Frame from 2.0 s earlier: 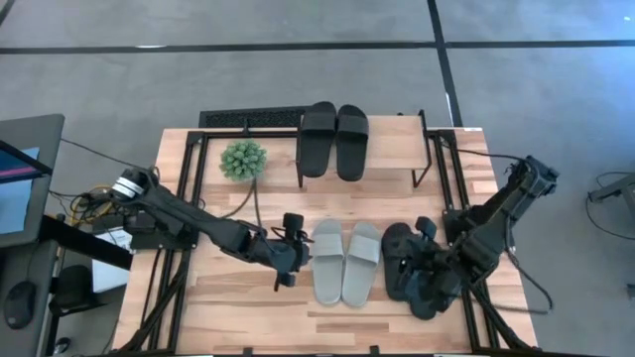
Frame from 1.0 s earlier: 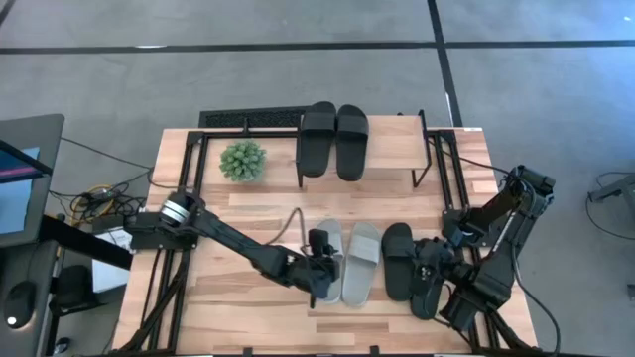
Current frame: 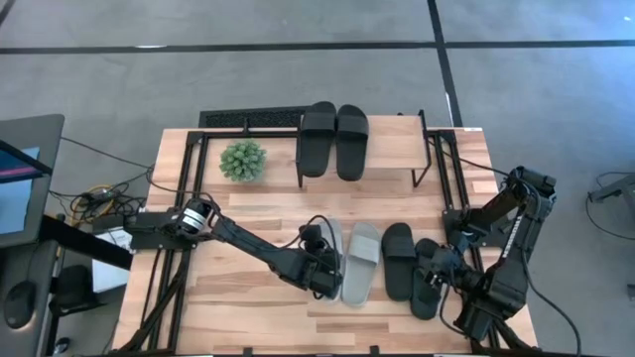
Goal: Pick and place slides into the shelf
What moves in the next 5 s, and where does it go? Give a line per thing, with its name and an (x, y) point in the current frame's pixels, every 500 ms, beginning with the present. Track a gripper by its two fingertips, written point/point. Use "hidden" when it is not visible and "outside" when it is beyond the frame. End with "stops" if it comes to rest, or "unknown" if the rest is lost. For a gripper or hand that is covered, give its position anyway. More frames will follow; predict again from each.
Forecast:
light grey slide sandal: (327, 262) (326, 241) (325, 221) (324, 209) stops
light grey slide sandal: (361, 264) (361, 264) (361, 264) (361, 264) (361, 264) (361, 264) (361, 264) (361, 264) (361, 261) (361, 255) (360, 249)
robot's left gripper: (324, 243)/(325, 249) (324, 226)/(324, 226) (323, 198)/(323, 199) (321, 193)/(321, 196) (319, 195)/(320, 201) (320, 207)/(320, 215) (307, 208)/(310, 217) (281, 203)/(286, 211) stops
robot's right gripper: (411, 260)/(416, 251) (410, 263)/(415, 254) (410, 263)/(415, 254) (410, 263)/(415, 254) (410, 263)/(415, 254) (409, 265)/(414, 255) (400, 263)/(405, 253) (380, 264)/(383, 254) (365, 265)/(368, 253) (366, 258)/(367, 254) (366, 241)/(366, 241)

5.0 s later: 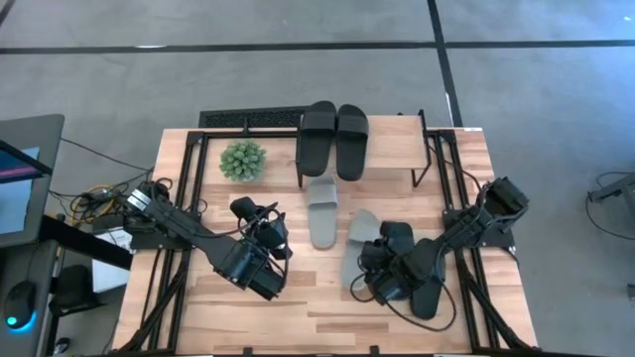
light grey slide sandal: (360, 249) (360, 228) (356, 216) (350, 213) (343, 210) stops
robot's left gripper: (276, 202)/(282, 211) (276, 202)/(282, 211) (276, 202)/(282, 211) (276, 202)/(282, 211) (276, 202)/(282, 211) (275, 202)/(282, 211) (275, 202)/(282, 210) (275, 202)/(283, 210) (282, 210)/(288, 218) (289, 235)/(292, 242) (304, 251)/(304, 252)
robot's right gripper: (366, 241)/(366, 241) (365, 220)/(365, 220) (362, 212)/(362, 212) (356, 204)/(356, 204) (349, 205)/(349, 205) (346, 200)/(346, 200) (346, 201)/(346, 199) (346, 206)/(346, 200) (348, 226)/(349, 219) (343, 253)/(343, 251) (338, 259)/(338, 259)

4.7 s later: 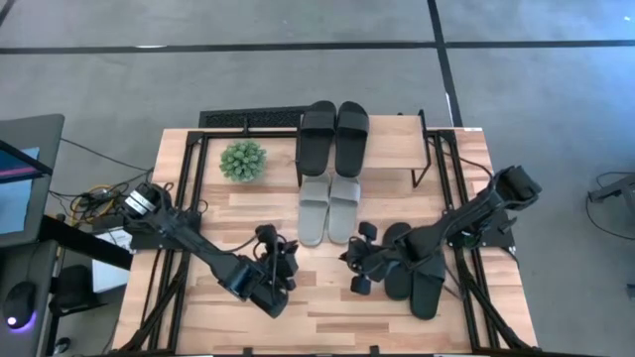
robot's left gripper: (297, 240)/(297, 243) (307, 247)/(307, 247) (310, 247)/(310, 247) (302, 247)/(302, 247) (301, 238)/(301, 238) (306, 238)/(306, 238) (307, 238)/(307, 238) (307, 238)/(307, 238) (310, 238)/(310, 238) (308, 238)/(308, 238) (294, 233)/(294, 233)
robot's right gripper: (340, 258)/(340, 257) (339, 257)/(339, 257) (339, 249)/(339, 249) (334, 253)/(334, 253) (334, 251)/(334, 251) (339, 247)/(339, 247) (354, 233)/(354, 233) (358, 219)/(358, 219) stops

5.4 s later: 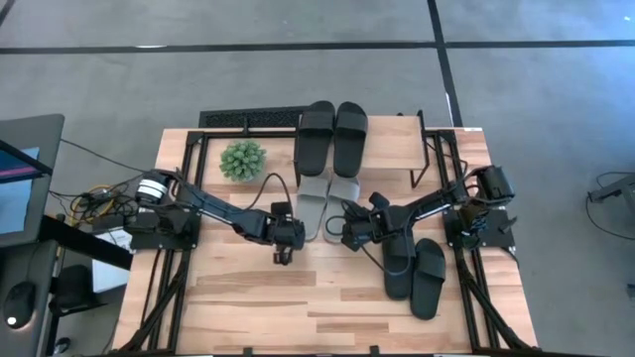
light grey slide sandal: (341, 205) (343, 205) (345, 204) (345, 203) (345, 203) (345, 203) (345, 202) (348, 197) stops
robot's left gripper: (292, 233)/(292, 233) (301, 234)/(301, 234) (304, 233)/(304, 233) (304, 232)/(304, 232) (304, 233)/(304, 233) (304, 233)/(304, 233) (304, 233)/(304, 233) (307, 226)/(307, 226) stops
robot's right gripper: (354, 216)/(354, 216) (355, 218)/(355, 218) (356, 217)/(356, 217) (345, 242)/(345, 242) (344, 246)/(344, 246) (343, 245)/(343, 245) (344, 237)/(344, 237) (344, 232)/(344, 232) (354, 235)/(354, 235) (361, 213)/(361, 213) (361, 203)/(361, 203)

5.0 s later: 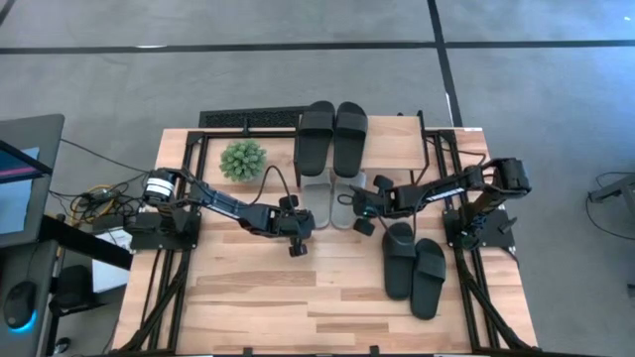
robot's left gripper: (307, 225)/(307, 225) (304, 218)/(304, 218) (304, 213)/(304, 213) stops

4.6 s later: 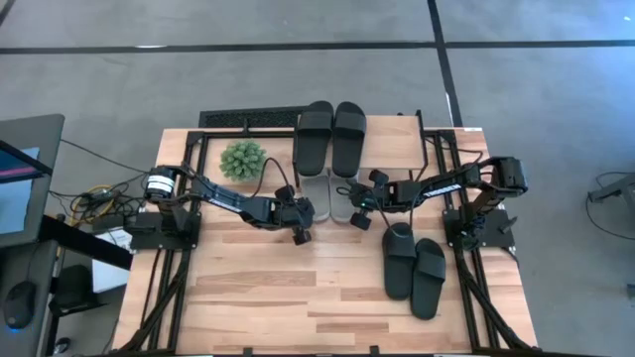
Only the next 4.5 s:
robot's left gripper: (307, 212)/(307, 212) (306, 211)/(306, 211) (304, 211)/(304, 211) (304, 213)/(304, 213) (306, 221)/(306, 221) (319, 226)/(319, 226) (324, 228)/(324, 228) (324, 224)/(324, 224) (323, 217)/(323, 217) (323, 210)/(323, 210)
robot's right gripper: (356, 198)/(356, 198) (356, 197)/(356, 197) (360, 199)/(360, 199) (357, 215)/(357, 215) (350, 231)/(350, 231) (347, 225)/(347, 225) (348, 228)/(348, 228) (347, 225)/(347, 225) (347, 216)/(347, 216) (348, 209)/(348, 209)

